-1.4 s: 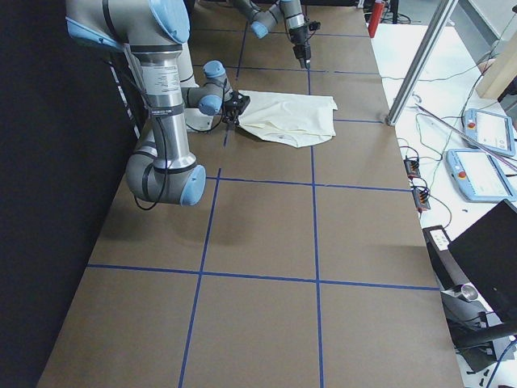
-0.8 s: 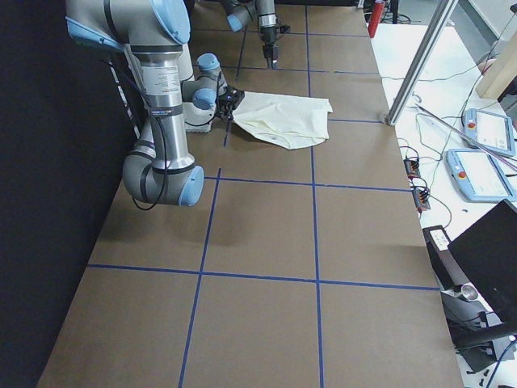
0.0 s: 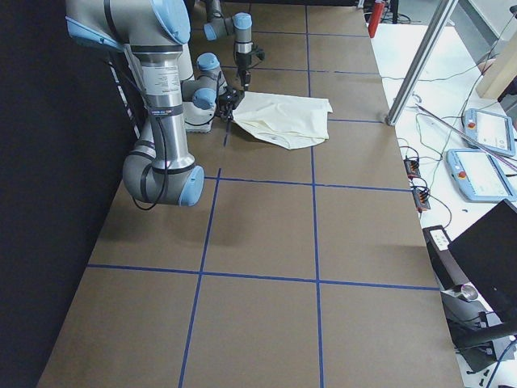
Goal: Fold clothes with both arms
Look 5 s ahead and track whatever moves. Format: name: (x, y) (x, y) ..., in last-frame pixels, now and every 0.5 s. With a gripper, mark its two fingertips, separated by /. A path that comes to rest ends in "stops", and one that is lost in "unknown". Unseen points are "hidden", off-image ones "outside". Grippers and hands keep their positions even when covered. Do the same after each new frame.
cream shirt: (284, 118) (284, 118) (284, 118) (284, 118) (284, 117) (284, 117) (284, 117) (287, 119) (292, 121) stops
robot's left gripper: (243, 87)/(246, 91) (238, 89)/(240, 93) (235, 91)/(237, 94) (236, 92)/(236, 93) (235, 87)/(235, 87) (231, 73)/(231, 73) (249, 75)/(249, 75) (289, 77)/(289, 77) (302, 86)/(302, 86) (308, 89)/(308, 90) (313, 82)/(314, 83)
robot's right gripper: (232, 119)/(231, 119) (232, 118)/(231, 118) (231, 117)/(231, 117) (231, 117)/(231, 117) (231, 116)/(231, 117) (226, 112)/(226, 112) (246, 103)/(246, 103) (286, 109)/(286, 109) (306, 121)/(306, 121) (310, 127)/(310, 127) (312, 127)/(312, 128)

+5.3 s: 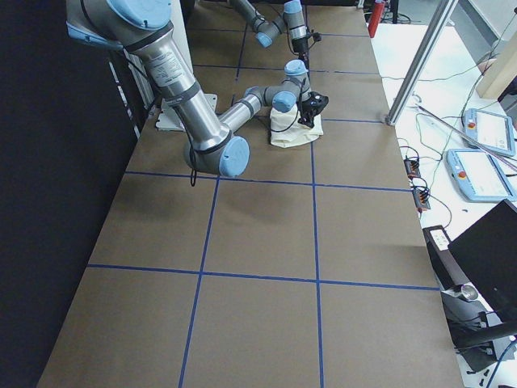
robot's left gripper: (306, 79)/(306, 79) (293, 89)/(293, 89) (289, 93)/(289, 93) (275, 94)/(275, 94) (266, 89)/(266, 89) (284, 97)/(284, 97) (283, 102)/(283, 102) (281, 97)/(281, 97) (284, 91)/(284, 91) (290, 81)/(290, 81) (296, 75)/(296, 75)
robot's right gripper: (312, 127)/(312, 127) (313, 125)/(313, 126) (314, 124)/(314, 125) (314, 125)/(314, 125) (314, 126)/(314, 126) (314, 126)/(313, 126) (314, 126)/(314, 126) (313, 129)/(313, 129) (320, 123)/(316, 130) (306, 107)/(298, 122) (298, 118)/(294, 124)

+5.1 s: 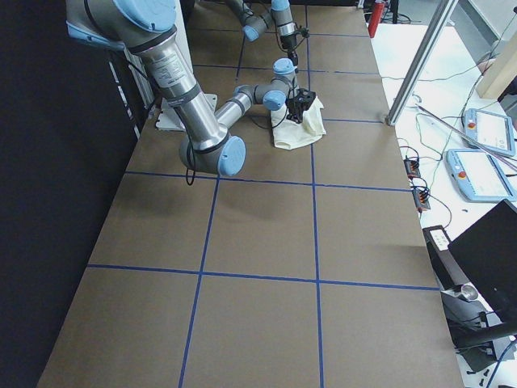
robot's left gripper: (296, 74)/(296, 74) (297, 74)/(297, 74) (298, 77)/(298, 77) (308, 91)/(308, 91) (309, 108)/(309, 108) (308, 110)/(308, 110) (302, 112)/(302, 112) (312, 111)/(312, 111) (338, 91)/(338, 91) (340, 51)/(340, 51) (345, 4)/(345, 4)
robot's right gripper: (301, 120)/(299, 123) (319, 127)/(319, 127) (340, 133)/(340, 133) (342, 146)/(342, 146) (340, 152)/(340, 152) (339, 152)/(339, 152) (338, 152)/(338, 152) (338, 152)/(338, 152) (338, 153)/(338, 153) (354, 175)/(354, 175) (377, 206)/(377, 206)

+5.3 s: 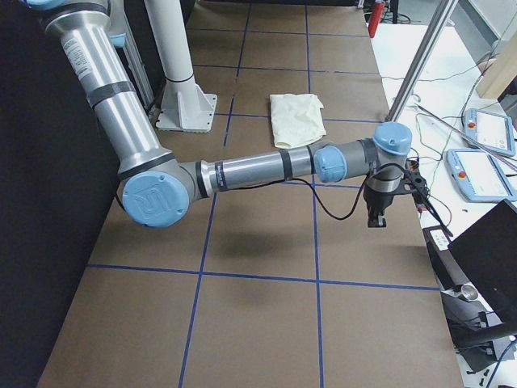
robot's right gripper: (372, 224)/(372, 224) (329, 232)/(331, 252) (315, 226)/(317, 253) (309, 223)/(310, 249) (308, 218)/(309, 244) (309, 210)/(310, 237) (298, 217)/(299, 244) (286, 225)/(285, 252) (285, 224)/(283, 251) (286, 221)/(285, 248) (286, 219)/(285, 246)

